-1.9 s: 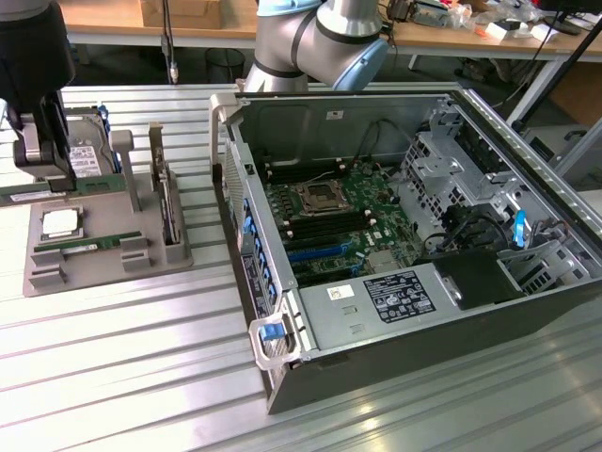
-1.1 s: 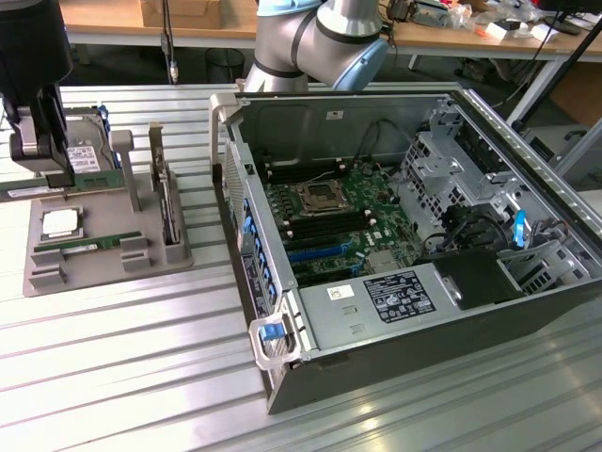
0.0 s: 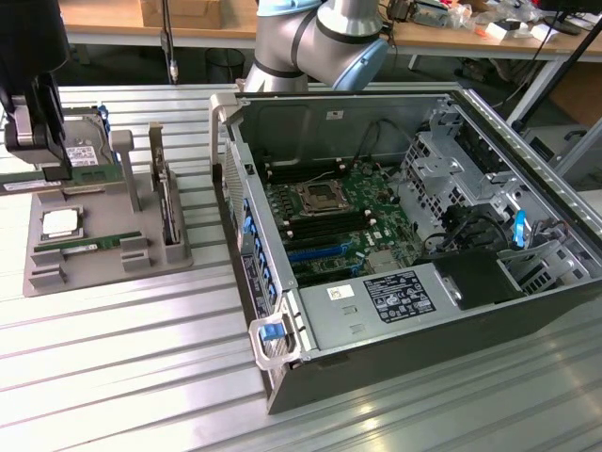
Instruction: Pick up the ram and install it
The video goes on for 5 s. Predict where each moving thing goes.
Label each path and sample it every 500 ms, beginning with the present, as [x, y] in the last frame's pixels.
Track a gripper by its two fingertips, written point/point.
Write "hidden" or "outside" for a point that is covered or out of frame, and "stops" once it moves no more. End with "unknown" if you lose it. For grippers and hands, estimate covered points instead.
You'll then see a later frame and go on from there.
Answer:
green RAM stick: [54, 179] [52, 174] [50, 169] [49, 166] [48, 165] [48, 164] [52, 164] [61, 163] [72, 163] [81, 163] [90, 162]
gripper: [59, 171]/[59, 173] [58, 169]/[58, 171] [56, 163]/[56, 165] [55, 160]/[55, 162] [54, 158]/[54, 160] [53, 156]/[53, 158] [56, 156]/[56, 158] [70, 155]/[70, 157] [82, 154]/[82, 156] [91, 154]/[91, 156] [99, 154]/[99, 156]

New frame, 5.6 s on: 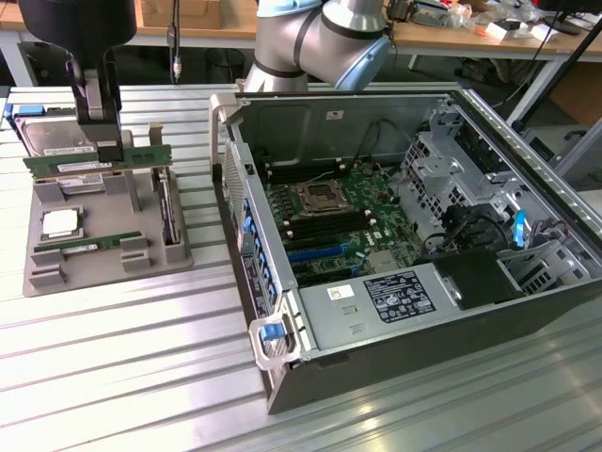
green RAM stick: [100, 162] [108, 161] [119, 161] [130, 160] [140, 160] [150, 159] [158, 158] [165, 158] [171, 157] [177, 157] [184, 157]
gripper: [109, 153]/[109, 155] [119, 153]/[119, 155] [130, 152]/[131, 154] [139, 152]/[139, 154] [149, 151]/[150, 153] [161, 151]/[161, 152] [167, 150]/[167, 152] [174, 150]/[174, 152] [180, 149]/[180, 151] [187, 149]/[188, 151] [192, 149]/[193, 151]

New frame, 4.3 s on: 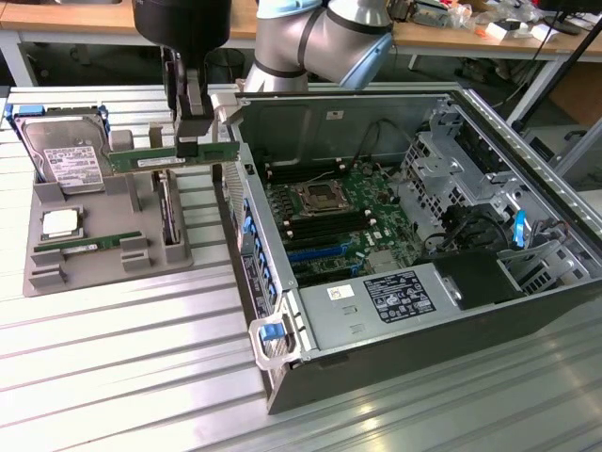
green RAM stick: [175, 157] [181, 157] [189, 157] [196, 156] [204, 156] [212, 155] [220, 154] [227, 154] [238, 154] [245, 153] [254, 153]
gripper: [184, 149]/[185, 151] [191, 149]/[191, 151] [197, 149]/[198, 150] [205, 148]/[205, 150] [212, 148]/[213, 150] [220, 147]/[221, 149] [228, 147]/[229, 149] [234, 147]/[235, 148] [244, 146]/[245, 148] [252, 146]/[253, 147] [260, 145]/[261, 147]

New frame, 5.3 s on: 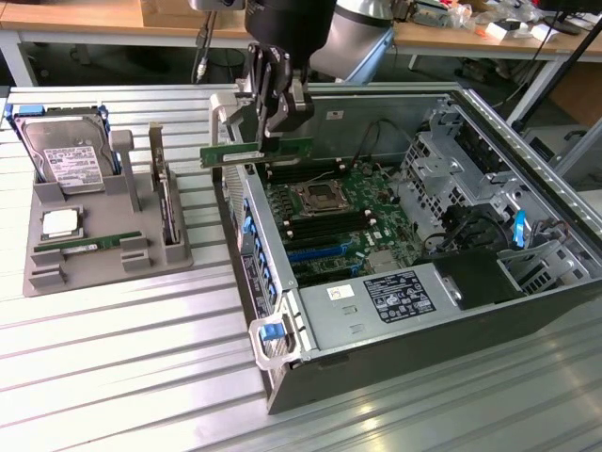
green RAM stick: [258, 153] [262, 153] [267, 152] [274, 152] [282, 151] [289, 150] [295, 150] [304, 150] [309, 150] [314, 149] [319, 148]
gripper: [264, 145]/[264, 147] [267, 145]/[268, 146] [274, 144]/[274, 146] [281, 144]/[281, 145] [288, 143]/[288, 145] [296, 143]/[297, 144] [303, 142]/[304, 144] [310, 142]/[311, 143] [316, 141]/[317, 143] [321, 141]/[322, 143] [327, 141]/[328, 142]

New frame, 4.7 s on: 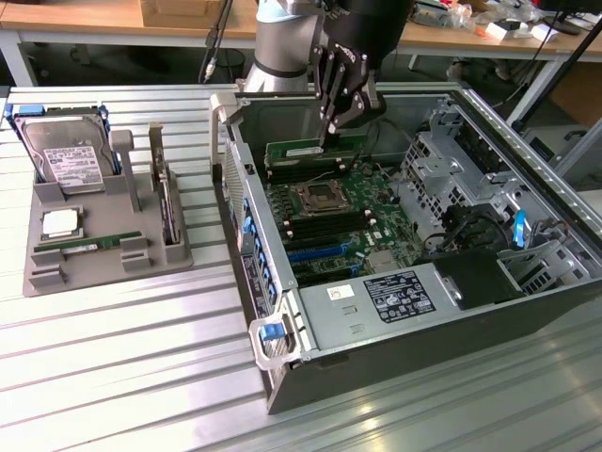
green RAM stick: [316, 149] [322, 148] [327, 148] [333, 148] [338, 147] [342, 147] [347, 147] [352, 147] [358, 146] [363, 146] [368, 146]
gripper: [323, 141]/[324, 143] [329, 141]/[329, 142] [334, 140]/[335, 142] [340, 140]/[340, 141] [344, 140]/[345, 141] [349, 139]/[351, 141] [355, 139]/[356, 140] [359, 139]/[360, 140] [365, 138]/[366, 140] [370, 138]/[371, 139] [375, 137]/[376, 139]

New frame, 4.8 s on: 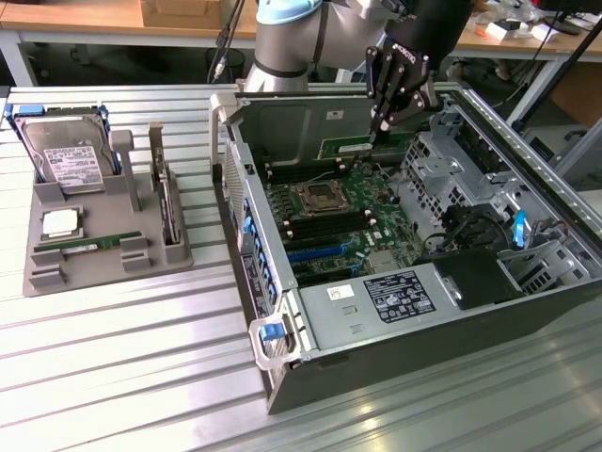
green RAM stick: [366, 146] [370, 145] [374, 145] [379, 144] [384, 144] [388, 144] [393, 144] stops
gripper: [372, 138]/[373, 139] [377, 137]/[378, 139] [381, 137]/[382, 139] [386, 137]/[387, 138] [391, 136]/[392, 138] [396, 136]/[398, 137] [401, 136]/[402, 137] stops

